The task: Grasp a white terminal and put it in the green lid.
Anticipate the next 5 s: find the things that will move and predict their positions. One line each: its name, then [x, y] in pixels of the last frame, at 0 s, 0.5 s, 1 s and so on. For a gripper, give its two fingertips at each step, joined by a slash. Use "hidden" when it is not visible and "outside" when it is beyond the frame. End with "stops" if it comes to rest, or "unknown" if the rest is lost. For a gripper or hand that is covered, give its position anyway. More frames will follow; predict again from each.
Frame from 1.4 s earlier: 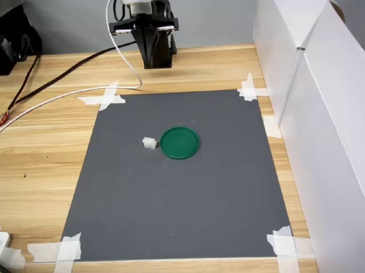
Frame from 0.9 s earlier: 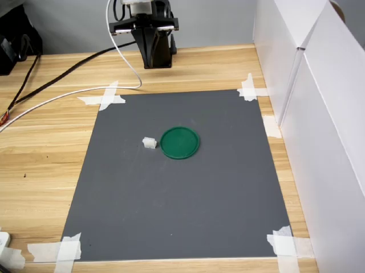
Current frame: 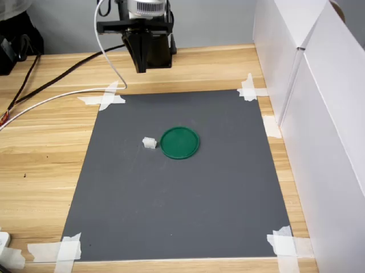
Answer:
white terminal: [149, 143] [149, 143] [149, 143] [149, 143] [149, 143] [149, 143] [149, 143] [150, 142] [148, 130] [154, 120] [171, 120]
gripper: [142, 74]/[142, 74] [138, 88]/[138, 88] [135, 98]/[132, 101] [146, 106]/[126, 125] [151, 104]/[133, 125] [159, 118]/[145, 141] [156, 130]/[144, 153] [156, 132]/[147, 151] [151, 138]/[149, 141] [152, 104]/[150, 107] [179, 107]/[177, 110]

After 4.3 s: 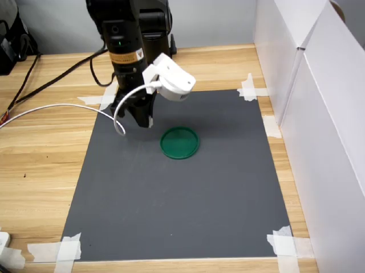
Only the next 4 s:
white terminal: [147, 120] [164, 120] [178, 123] [178, 136] stops
gripper: [147, 119]/[145, 123] [170, 100]/[168, 103] [177, 125]/[175, 128] [178, 135]/[176, 139] [186, 128]/[174, 148] [188, 88]/[185, 89] [128, 11]/[128, 11] [125, 37]/[125, 37] [137, 59]/[137, 59]

